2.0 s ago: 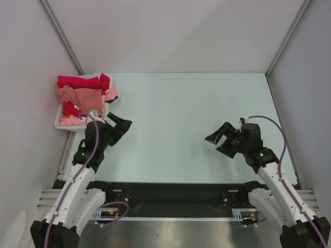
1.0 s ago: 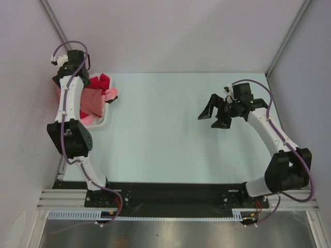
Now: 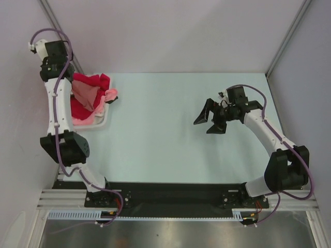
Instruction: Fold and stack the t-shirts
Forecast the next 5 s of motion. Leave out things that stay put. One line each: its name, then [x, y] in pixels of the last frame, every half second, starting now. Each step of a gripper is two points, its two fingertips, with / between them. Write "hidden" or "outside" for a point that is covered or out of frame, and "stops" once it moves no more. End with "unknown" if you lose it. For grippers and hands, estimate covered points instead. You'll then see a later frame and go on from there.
salmon pink t-shirt: [81, 92] [111, 88] [148, 88] [170, 99] [169, 122] [169, 126] [172, 121] [217, 107] [200, 130] [179, 141] [179, 141]
robot's left gripper: [61, 76]/[61, 76] [30, 13]/[30, 13] [131, 17]/[131, 17] [164, 68]/[164, 68] [166, 95]/[166, 95] [166, 104]/[166, 104] [164, 103]/[165, 103] [194, 111]/[194, 111] [166, 89]/[166, 89] [135, 106]/[138, 105] [143, 113]/[158, 113]
robot's right gripper: [194, 123]/[206, 132] [193, 126]/[206, 133] [192, 124]/[205, 131] [198, 129]/[212, 132] [188, 126]/[203, 124] [177, 123]/[190, 117] [191, 107]/[191, 107] [266, 71]/[266, 71] [210, 53]/[210, 53] [180, 78]/[193, 77] [217, 134]/[231, 140]

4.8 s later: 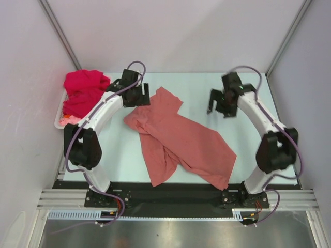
salmon pink t-shirt: [179, 141] [179, 141] [179, 141] [179, 141] [181, 141] [153, 132] [124, 127] [144, 121] [149, 116] [145, 113] [147, 117]
robot's left gripper: [135, 106]/[150, 105] [142, 119]/[156, 120] [135, 113]/[147, 114] [142, 115]/[145, 115] [152, 108]/[152, 108] [148, 74]/[148, 74] [117, 72]/[117, 72] [148, 66]/[148, 66] [144, 64]/[144, 64] [143, 67]/[143, 67] [132, 69]/[132, 69]
robot's right gripper: [208, 114]/[223, 117] [217, 139]/[231, 145] [216, 138]/[228, 142] [215, 137]/[225, 140] [224, 124]/[224, 124] [251, 91]/[251, 91] [268, 96]/[268, 96] [217, 97]/[228, 99] [155, 145]/[167, 137] [151, 150]/[160, 145] [165, 143]/[165, 143]

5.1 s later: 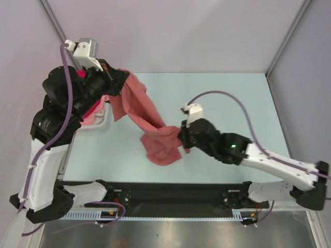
salmon pink t-shirt: [147, 119] [171, 118] [206, 129] [206, 128] [185, 128] [185, 128] [185, 127] [183, 123] [182, 120] stops
robot's left gripper: [128, 71]/[128, 71] [122, 81]/[122, 81] [146, 110]/[146, 110] [153, 129]/[153, 129] [132, 122]/[144, 119] [147, 130]/[160, 130] [153, 135]/[165, 135] [161, 126]/[164, 126] [152, 115]/[160, 115] [136, 151]/[141, 150] [139, 157]/[143, 155]
robot's right gripper: [179, 134]/[179, 134] [240, 103]/[240, 103] [271, 81]/[271, 81] [231, 57]/[231, 57] [198, 73]/[208, 73] [216, 137]/[226, 140] [220, 148]/[229, 154] [225, 138]/[226, 139] [231, 107]/[242, 110] [225, 133]/[230, 135] [223, 138]/[226, 141]

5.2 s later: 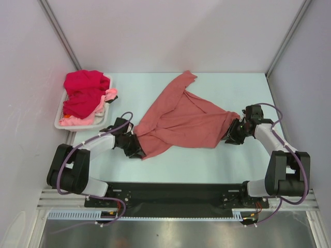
robot's left gripper: [142, 157]/[145, 155] [142, 148]/[144, 147] [136, 150]/[143, 145] [141, 165]/[146, 162] [145, 165]/[150, 162] [148, 163]/[148, 163] [150, 146]/[150, 146] [150, 139]/[150, 139] [149, 137]/[149, 137] [149, 131]/[149, 131] [153, 126]/[153, 126]
robot's right gripper: [222, 139]/[225, 141] [221, 139]/[224, 141] [219, 136]/[223, 139] [220, 137]/[225, 141] [220, 139]/[226, 142] [219, 140]/[226, 144] [220, 146]/[222, 147] [213, 145]/[216, 147] [215, 144]/[215, 144] [229, 149]/[229, 149] [230, 155]/[230, 155]

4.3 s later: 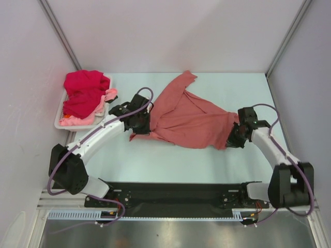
salmon pink t-shirt: [186, 118] [187, 119] [188, 120] [189, 121] [189, 121] [189, 121] [186, 115] [195, 93] [143, 108] [181, 142] [189, 129]
robot's left gripper: [149, 133]/[149, 133] [151, 127]/[151, 127] [154, 126]/[154, 126] [153, 128]/[153, 128] [154, 129]/[154, 129] [154, 129]/[154, 129] [151, 113]/[151, 113] [134, 59]/[134, 59] outside [140, 32]/[140, 32] [159, 62]/[159, 62]
robot's right gripper: [227, 146]/[227, 146] [227, 154]/[227, 154] [230, 152]/[234, 156] [227, 153]/[234, 160] [227, 153]/[233, 160] [228, 155]/[232, 159] [236, 134]/[236, 134] [263, 81]/[263, 81] [306, 95]/[306, 95] [265, 82]/[265, 82] [252, 94]/[252, 94]

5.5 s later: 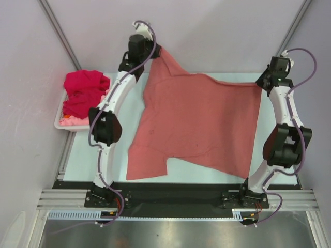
salmon pink t-shirt: [194, 121] [179, 67] [170, 99] [186, 119] [192, 118] [196, 117] stops
robot's left gripper: [160, 46]/[160, 46] [87, 7]/[87, 7] [43, 6]/[43, 6] [139, 40]/[139, 40] [155, 66]/[155, 66] [161, 66]/[161, 66] [156, 77]/[156, 77] [156, 85]/[156, 85] [154, 93]/[154, 93] [154, 95]/[154, 95] [154, 96]/[154, 96]
robot's right gripper: [261, 83]/[261, 83] [310, 54]/[310, 54] [319, 44]/[319, 44] [257, 84]/[257, 84] [254, 86]/[254, 86] [257, 92]/[257, 92] [253, 103]/[253, 103] [255, 106]/[255, 106] [256, 107]/[256, 107] [256, 109]/[256, 109] [256, 110]/[259, 112]

